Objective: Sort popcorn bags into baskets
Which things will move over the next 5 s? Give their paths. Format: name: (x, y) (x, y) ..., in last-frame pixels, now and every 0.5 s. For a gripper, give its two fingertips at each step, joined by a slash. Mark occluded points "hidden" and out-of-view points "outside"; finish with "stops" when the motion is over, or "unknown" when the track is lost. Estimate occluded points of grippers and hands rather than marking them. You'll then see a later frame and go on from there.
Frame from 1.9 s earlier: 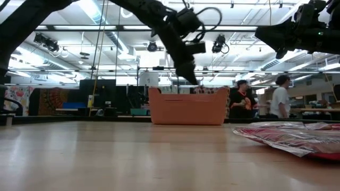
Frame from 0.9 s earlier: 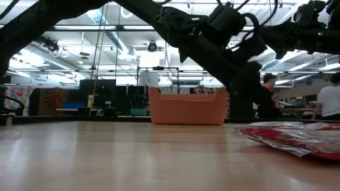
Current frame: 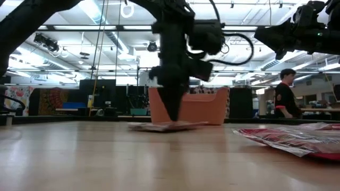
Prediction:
red popcorn bag: (168, 127) (143, 126) (143, 126) (137, 125) (131, 125) (125, 125) stops
robot's left gripper: (177, 122)/(177, 122) (165, 108)/(168, 109) (177, 110)/(184, 114) (165, 126)/(171, 132) (146, 111)/(148, 116) (121, 106)/(124, 111) (131, 112)/(132, 118) (124, 119)/(124, 127) (125, 118)/(123, 127) (122, 120)/(120, 130) (117, 130)/(116, 134)

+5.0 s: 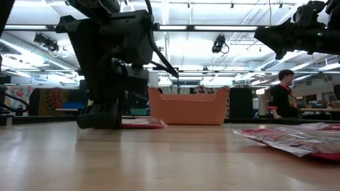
red popcorn bag: (125, 124) (127, 124) (160, 99) (185, 69) (187, 71) (187, 95) (186, 99) stops
robot's left gripper: (117, 130)/(116, 134) (121, 128)/(121, 128) (155, 88)/(155, 88) (178, 57)/(178, 57) (182, 60)/(182, 60) (183, 88)/(183, 88) (184, 80)/(184, 84) (179, 78)/(180, 79) (176, 82)/(176, 82) (183, 83)/(183, 83) (182, 63)/(183, 63)

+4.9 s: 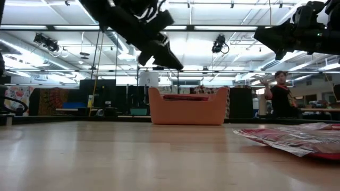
red popcorn bag: (327, 128) (327, 128) (327, 128) (327, 128) (327, 128) (327, 128) (327, 128) (327, 128) (327, 128) (326, 127) (316, 124)
red popcorn bag: (302, 142) (302, 142) (302, 142) (302, 142) (302, 142) (302, 142) (302, 142) (302, 142) (301, 142) (300, 141) (293, 139)
robot's left gripper: (184, 69)/(184, 70) (167, 28)/(168, 29) (143, 24)/(143, 24) (127, 27)/(128, 26) (118, 27)/(119, 26) (118, 33)/(118, 32) (118, 36)/(118, 35) stops
robot's right gripper: (255, 33)/(254, 36) (254, 34)/(253, 37) (258, 20)/(256, 25) (256, 6)/(253, 12) (241, 54)/(242, 58) (272, 80)/(273, 82) outside outside outside outside outside

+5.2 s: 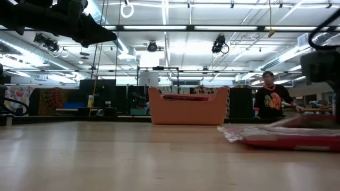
red popcorn bag: (311, 123) (269, 96) (227, 70) (188, 62) (182, 75) (188, 91) (190, 96) stops
robot's right gripper: (338, 122)/(338, 121) (285, 87)/(285, 87) (233, 55)/(233, 55) (194, 53)/(194, 53) (188, 64)/(188, 64) (192, 77)/(194, 76) (181, 62)/(181, 63) (227, 82)/(225, 88) (211, 90)/(211, 99) (223, 116)/(221, 121) (231, 132)/(226, 133)

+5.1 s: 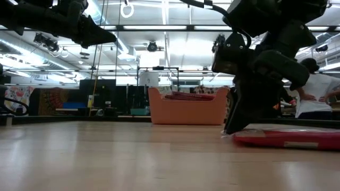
red popcorn bag: (289, 138) (282, 129) (255, 98) (227, 77) (216, 63) (209, 63) (202, 76) (197, 87) (193, 89) (192, 92) (191, 93)
robot's left gripper: (117, 39)/(117, 38) (117, 39)/(117, 38) (117, 39)/(117, 38) (117, 39)/(117, 38) (117, 39)/(117, 38) (117, 39)/(117, 38) (117, 39)/(117, 38) (117, 39)/(117, 38) (117, 39)/(117, 38) (118, 34)/(117, 33) (104, 24)/(104, 23)
robot's right gripper: (229, 133)/(226, 133) (229, 112)/(229, 112) (222, 65)/(222, 65) (216, 44)/(216, 44) (205, 24)/(205, 24) (208, 33)/(208, 33) (198, 48)/(198, 48) (184, 70)/(184, 70) (177, 75)/(178, 75) (180, 65)/(183, 64) (203, 56)/(206, 57)

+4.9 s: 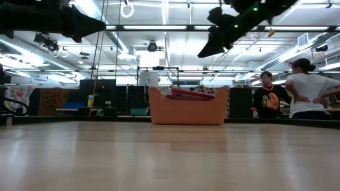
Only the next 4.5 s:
robot's left gripper: (108, 27)/(108, 26) (95, 20)/(95, 19) (90, 22)/(89, 21) (90, 22)/(89, 20) (89, 21)/(89, 20) (91, 27)/(91, 26) (92, 31)/(92, 29) (93, 45)/(93, 45) (93, 48)/(93, 47) (94, 52)/(93, 50)
robot's right gripper: (198, 55)/(201, 55) (220, 60)/(222, 62) (239, 56)/(241, 59) (251, 61)/(252, 64) (254, 67)/(255, 70) stops

